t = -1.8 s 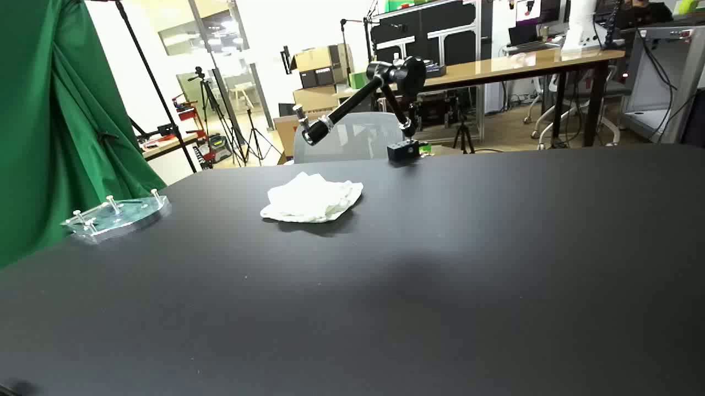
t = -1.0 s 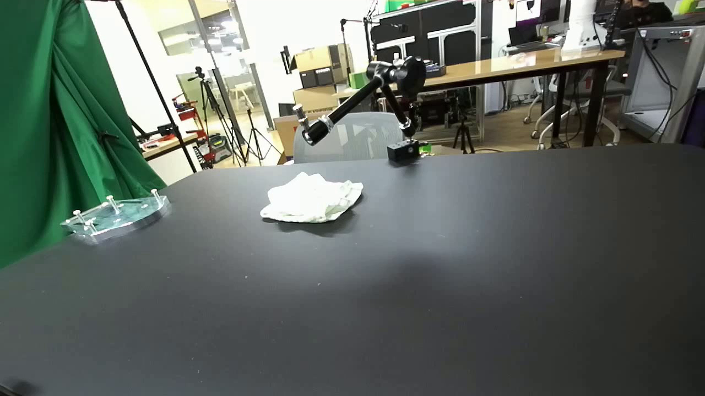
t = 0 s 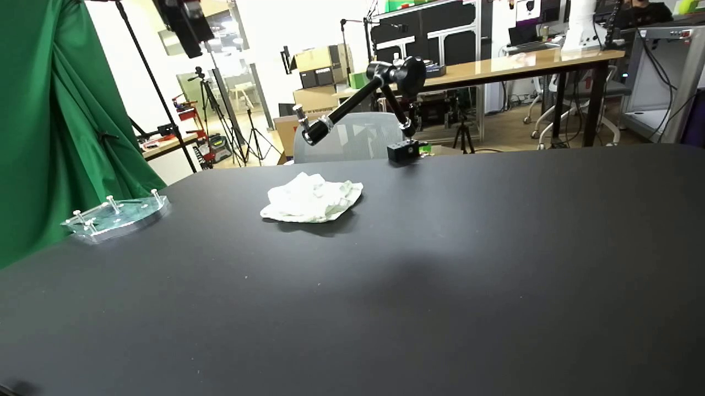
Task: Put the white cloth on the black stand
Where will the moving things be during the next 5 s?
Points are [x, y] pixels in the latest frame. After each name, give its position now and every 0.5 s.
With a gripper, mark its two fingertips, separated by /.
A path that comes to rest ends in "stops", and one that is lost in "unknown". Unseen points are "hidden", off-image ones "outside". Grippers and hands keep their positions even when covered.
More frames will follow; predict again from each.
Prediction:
white cloth with green pattern: [311, 200] [311, 200] [311, 200] [311, 200] [311, 200] [311, 200] [311, 200] [311, 200] [311, 200] [311, 200] [299, 191]
gripper: [210, 45]/[200, 59] [248, 82]/[242, 85] [257, 110]/[254, 106] [285, 161]/[282, 149] [280, 171]/[279, 158] [281, 170]/[280, 158] [282, 184]/[278, 170] [279, 200]/[273, 185] [280, 203]/[274, 193] [277, 199]/[276, 197] [273, 183]/[273, 182]

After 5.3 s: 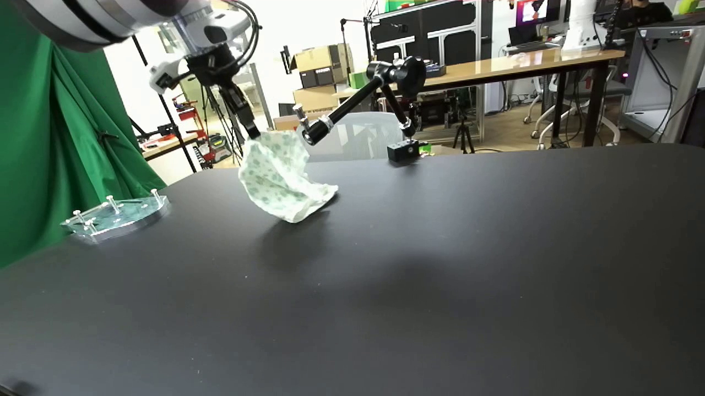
white cloth with green pattern: [281, 178] [267, 112] [272, 88] [281, 74] [292, 64] [305, 87] [310, 110] [312, 121] [314, 129] [316, 136] [315, 138]
gripper: [256, 136]/[256, 136] [246, 57]/[246, 57] outside outside outside [283, 11]/[283, 11] [285, 37]/[285, 37] [294, 53]/[294, 53] [297, 68]/[297, 68] [305, 86]/[305, 86] [301, 93]/[302, 85]

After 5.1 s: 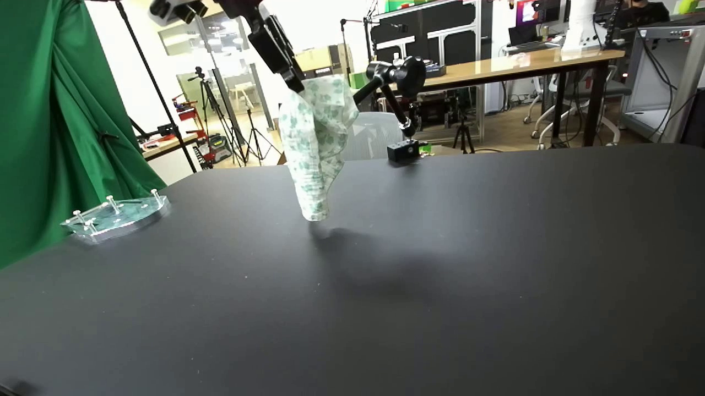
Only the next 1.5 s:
gripper: [300, 92]/[301, 82] [293, 72]/[294, 58] [286, 57]/[284, 46] [263, 74]/[251, 77]

